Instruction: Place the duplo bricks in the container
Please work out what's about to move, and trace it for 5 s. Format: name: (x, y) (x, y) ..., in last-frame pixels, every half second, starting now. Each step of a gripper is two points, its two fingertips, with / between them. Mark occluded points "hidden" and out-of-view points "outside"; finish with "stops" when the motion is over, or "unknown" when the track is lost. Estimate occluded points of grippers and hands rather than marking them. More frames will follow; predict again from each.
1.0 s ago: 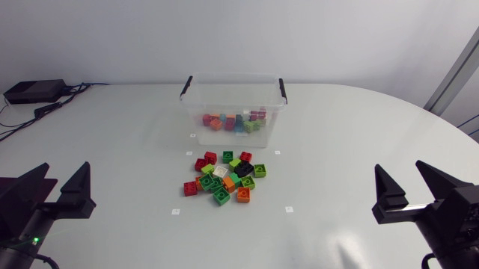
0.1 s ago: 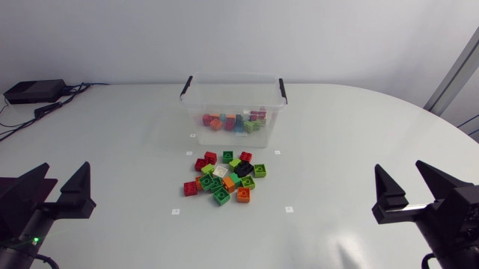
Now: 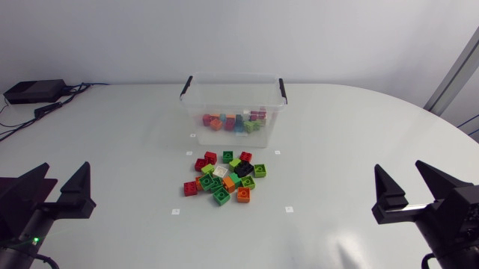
red duplo brick: (190, 188) (190, 188) (190, 188) (190, 188) (190, 188) (190, 188) (190, 188) (190, 188) (190, 188) (190, 190) (184, 180)
robot's left gripper: (52, 167)/(95, 166) (51, 166)/(95, 166) (50, 165)/(93, 164) (41, 134)/(86, 136) (94, 132)/(129, 138) (129, 145)/(155, 159) (165, 166)/(178, 187) (178, 171)/(183, 194) (188, 183)/(189, 202) (192, 191)/(192, 200) (185, 186)/(184, 196)
robot's right gripper: (370, 168)/(412, 165) (370, 169)/(412, 165) (370, 168)/(412, 165) (376, 153)/(420, 148) (352, 150)/(392, 143) (326, 163)/(359, 154) (308, 174)/(337, 163) (294, 200)/(312, 175) (279, 195)/(291, 167) (267, 190)/(272, 163) (259, 182)/(263, 158)

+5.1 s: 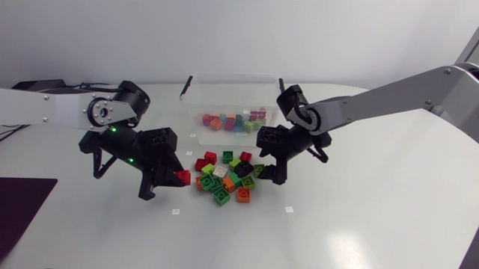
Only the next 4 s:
red duplo brick: (183, 178) (188, 129) (201, 98) (210, 103) (216, 135) (219, 136) stops
lime green duplo brick: (260, 170) (260, 176) (265, 162) (265, 129) (262, 92) (254, 77) (259, 139) (254, 139) (249, 139)
robot's left gripper: (185, 180)/(184, 190) (188, 130)/(190, 140) (201, 97)/(206, 103) (201, 79)/(211, 85) (178, 63)/(199, 77) (177, 126)/(191, 150) (195, 166)/(203, 193) (202, 169)/(211, 196) (206, 179)/(211, 193)
robot's right gripper: (259, 182)/(261, 159) (259, 184)/(259, 176) (265, 171)/(266, 162) (262, 141)/(265, 132) (258, 86)/(264, 78) (251, 84)/(257, 78) (246, 89)/(261, 75) (253, 97)/(274, 75) (256, 172)/(267, 141)

